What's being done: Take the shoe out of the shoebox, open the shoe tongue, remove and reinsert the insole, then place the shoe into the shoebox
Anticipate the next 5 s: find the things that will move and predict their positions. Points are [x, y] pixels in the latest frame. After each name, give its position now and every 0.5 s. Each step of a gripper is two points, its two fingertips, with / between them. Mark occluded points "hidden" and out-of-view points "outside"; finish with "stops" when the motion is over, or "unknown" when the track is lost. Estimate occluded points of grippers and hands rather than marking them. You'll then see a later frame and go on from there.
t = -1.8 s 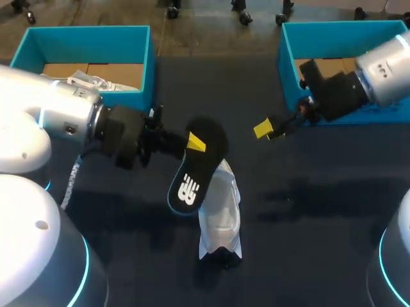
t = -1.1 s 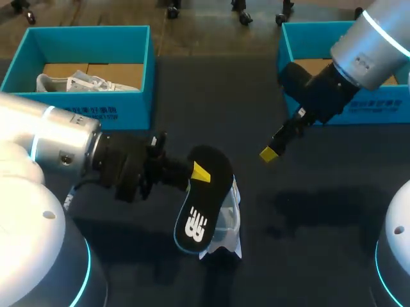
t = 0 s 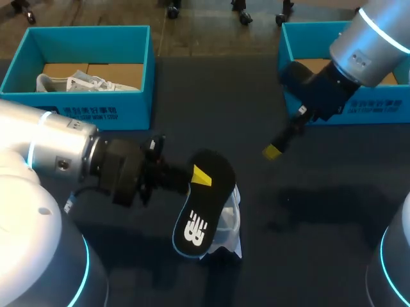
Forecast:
black insole with white logo: [204, 202] [200, 224] [197, 226] [187, 220] [187, 222] [192, 227] [195, 226] [199, 225] [202, 224] [203, 220] [205, 219]
robot's left gripper: [210, 185]/[209, 187] [208, 204]/[207, 207] [205, 209]/[205, 212] [196, 211]/[195, 214] [202, 219]/[202, 222] [203, 221]/[203, 224] [202, 224]/[202, 227] [208, 221]/[208, 224] [211, 220]/[211, 223] [211, 218]/[211, 221] [214, 217]/[213, 220]
robot's right gripper: [268, 156]/[282, 140] [283, 190]/[298, 165] [286, 199]/[300, 172] [268, 210]/[280, 182] [263, 228]/[273, 199] [252, 231]/[261, 201] [244, 235]/[252, 206] [241, 236]/[246, 207] stops

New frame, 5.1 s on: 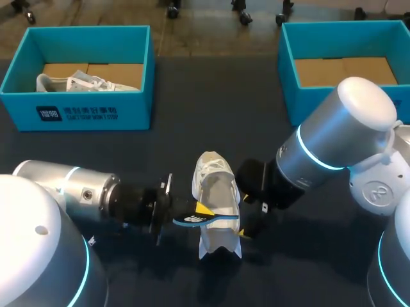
black insole with white logo: [205, 219] [204, 218] [201, 218] [199, 219] [198, 224] [201, 224] [203, 221] [206, 218] [209, 215] [212, 213] [214, 212]

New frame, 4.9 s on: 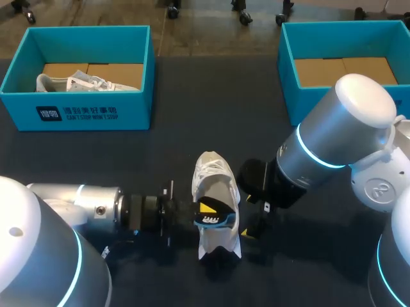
black insole with white logo: [214, 212] [215, 212] [216, 213] [217, 214] [217, 210] [217, 206] [217, 206] [217, 208] [217, 207] [217, 205] [217, 202]
robot's left gripper: [215, 214]/[215, 216] [215, 215]/[215, 217] [225, 209]/[224, 221] [224, 213]/[224, 218] [221, 213]/[221, 216] [222, 211]/[222, 213] [222, 206]/[222, 218] [223, 215]/[223, 219] [223, 215]/[223, 217] [225, 208]/[223, 225] [222, 217]/[222, 219]

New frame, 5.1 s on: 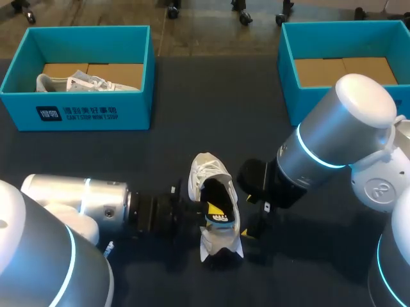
robot's left gripper: [222, 215]/[222, 218] [226, 211]/[224, 221] [224, 211]/[223, 224] [224, 217]/[224, 220] [225, 210]/[225, 215] [224, 212]/[223, 221] [221, 214]/[220, 216] [226, 206]/[222, 222] [216, 221]/[216, 223] [226, 218]/[224, 224] [224, 200]/[210, 232]

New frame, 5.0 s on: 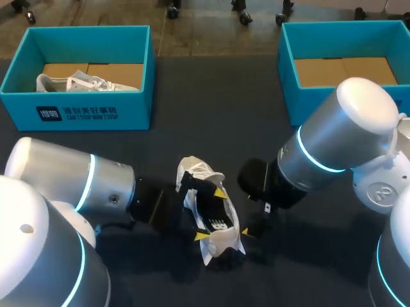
robot's left gripper: [224, 200]/[210, 232] [217, 202]/[203, 227] [208, 198]/[192, 215] [207, 192]/[182, 207] [206, 197]/[177, 207] [194, 201]/[193, 201] [198, 204]/[197, 204] [203, 203]/[202, 203] [205, 225]/[205, 225] [213, 237]/[213, 237] [214, 230]/[214, 230]
robot's right gripper: [247, 233]/[252, 202] [275, 231]/[273, 199] [304, 225]/[298, 194] [308, 226]/[302, 195] [329, 218]/[322, 188] stops

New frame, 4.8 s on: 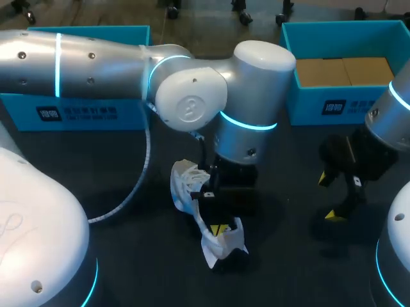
robot's left gripper: [215, 234]/[215, 234] [211, 228]/[210, 228] [209, 236]/[209, 236] [209, 239]/[208, 239] [216, 237]/[216, 238] [219, 245]/[218, 246] [217, 241]/[216, 241] [214, 241]/[213, 242] [218, 234]/[217, 234] [211, 217]/[210, 217] [213, 216]/[201, 223]

